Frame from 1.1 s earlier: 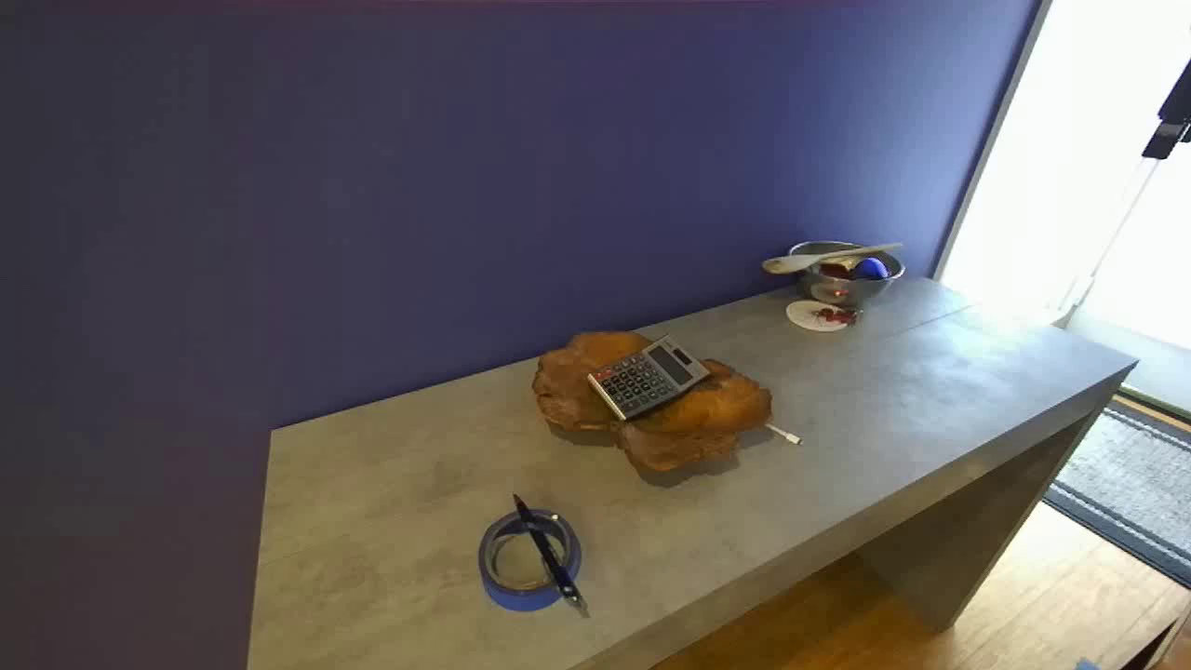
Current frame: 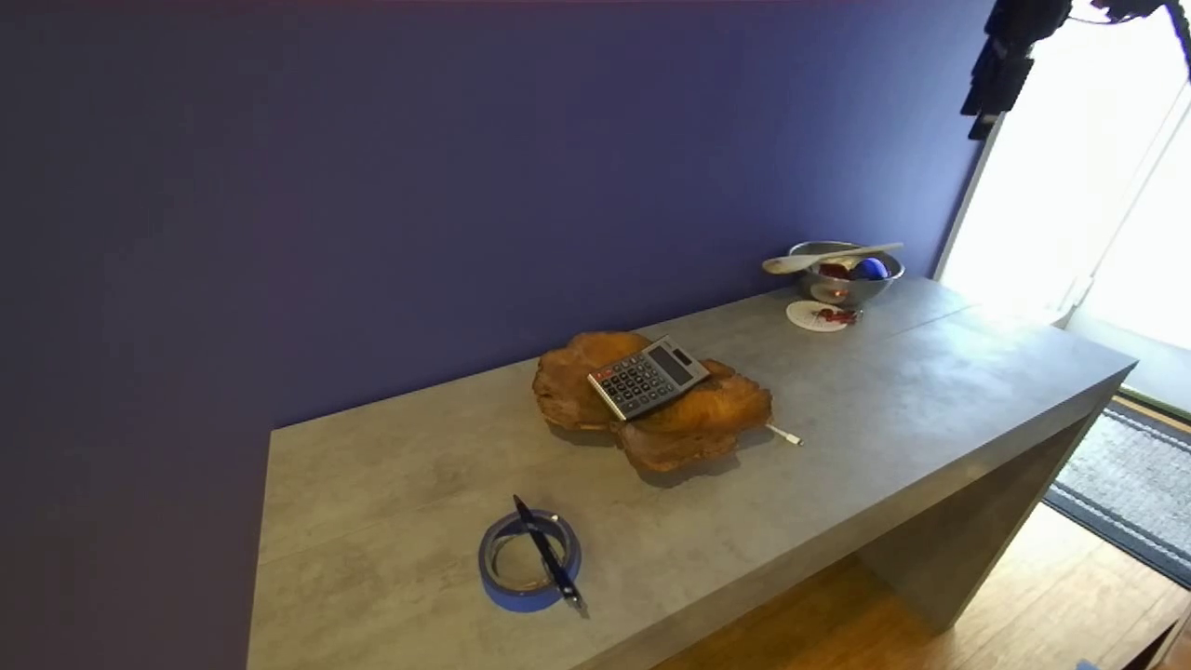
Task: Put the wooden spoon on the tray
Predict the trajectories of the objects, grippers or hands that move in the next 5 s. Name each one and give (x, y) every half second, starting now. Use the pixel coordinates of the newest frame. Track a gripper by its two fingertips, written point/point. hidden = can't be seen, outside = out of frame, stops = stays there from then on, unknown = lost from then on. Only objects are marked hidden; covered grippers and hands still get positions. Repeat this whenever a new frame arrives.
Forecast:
wooden spoon: (830, 257) (830, 257) (830, 257) (830, 257) (830, 257) (828, 253) (824, 240) (819, 228) (783, 271) (745, 317) (725, 349)
black robot gripper: (971, 136)/(983, 138) (872, 185)/(894, 209) (856, 206)/(882, 234) (849, 222)/(876, 249) (850, 230)/(871, 254) (849, 233)/(864, 253) (845, 228)/(856, 243) (841, 224)/(847, 233) (803, 259)/(809, 270) (764, 296)/(771, 309) (751, 324)/(758, 338)

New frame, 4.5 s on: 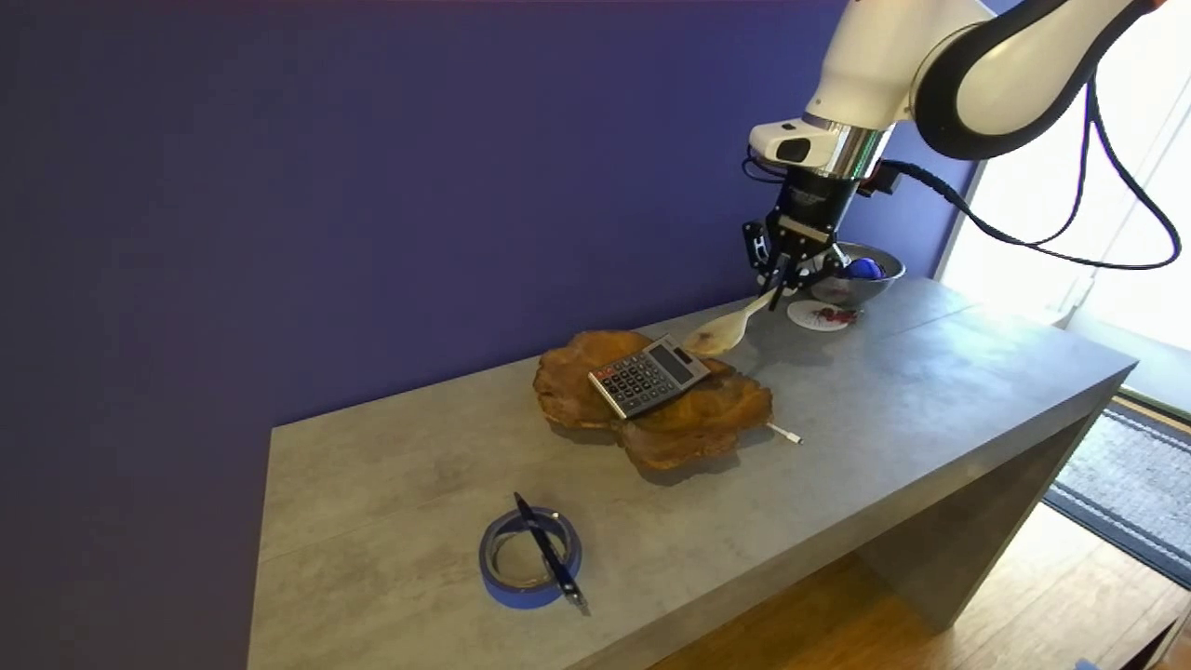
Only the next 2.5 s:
wooden spoon: (746, 314) (726, 347) (706, 379) (688, 402) (675, 408) (664, 413)
black robot gripper: (765, 294)/(772, 307) (752, 322)/(759, 336) (738, 350)/(746, 366) (726, 372)/(734, 389) (717, 382)/(724, 399) (709, 391)/(717, 408)

